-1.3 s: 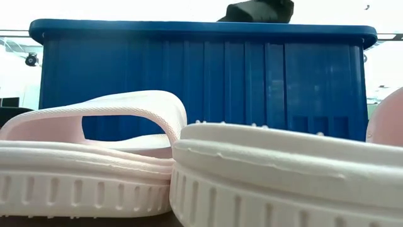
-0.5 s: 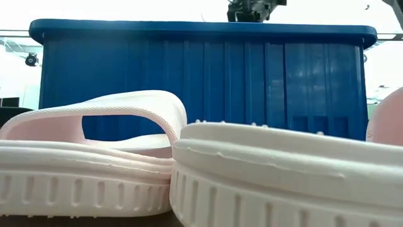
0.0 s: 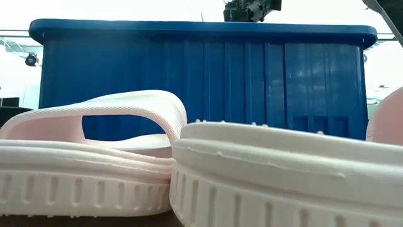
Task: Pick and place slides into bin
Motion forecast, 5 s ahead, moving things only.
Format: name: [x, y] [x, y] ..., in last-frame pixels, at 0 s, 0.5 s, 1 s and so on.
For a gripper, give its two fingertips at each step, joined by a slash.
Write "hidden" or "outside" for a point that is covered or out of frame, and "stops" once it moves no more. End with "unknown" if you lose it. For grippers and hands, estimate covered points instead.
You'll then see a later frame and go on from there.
black slide sandal: hidden hidden hidden hidden hidden hidden [224, 22] [219, 14] [209, 13] [199, 13] hidden
left gripper: outside outside outside [205, 28]/[230, 24] [209, 32]/[229, 29] [213, 37]/[228, 34] [208, 26]/[218, 23] [204, 16]/[212, 13] [198, 14]/[207, 11] [191, 12]/[202, 8] [195, 18]/[206, 15]
right gripper: outside outside outside outside outside outside [239, 33]/[255, 35] [241, 20]/[272, 27] outside outside outside

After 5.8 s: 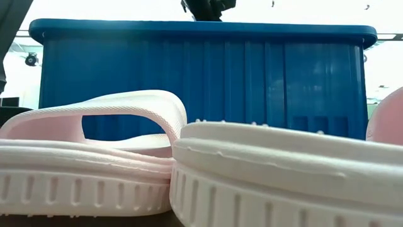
left gripper: [211, 37]/[220, 34] [212, 37]/[220, 34] [212, 37]/[220, 35] [212, 38]/[220, 35] [212, 38]/[221, 35] [213, 38]/[222, 35] [215, 37]/[224, 34] [217, 34]/[228, 31] [212, 24]/[224, 19] outside outside

